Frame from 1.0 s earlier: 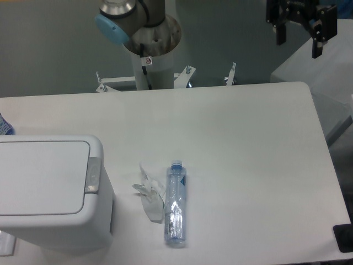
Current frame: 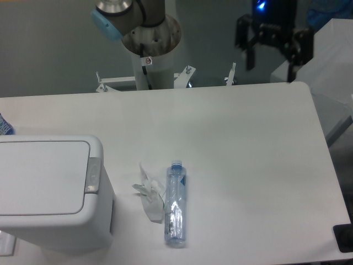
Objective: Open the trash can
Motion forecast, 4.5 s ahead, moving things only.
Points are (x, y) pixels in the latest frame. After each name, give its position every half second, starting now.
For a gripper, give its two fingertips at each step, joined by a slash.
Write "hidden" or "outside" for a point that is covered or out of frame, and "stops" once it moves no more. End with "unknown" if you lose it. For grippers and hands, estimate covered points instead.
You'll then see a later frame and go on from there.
white trash can lid: (42, 178) (42, 178) (42, 178) (42, 178) (42, 178) (42, 178) (42, 178) (39, 177) (13, 172) hidden
gripper: (290, 81)/(252, 70) (258, 110)/(211, 106) (212, 139)/(165, 136) (175, 159)/(129, 157) (156, 170)/(111, 167) (150, 174)/(106, 171) (145, 177)/(101, 173) (144, 179)/(101, 176) (145, 181)/(101, 178) (147, 185)/(99, 181)

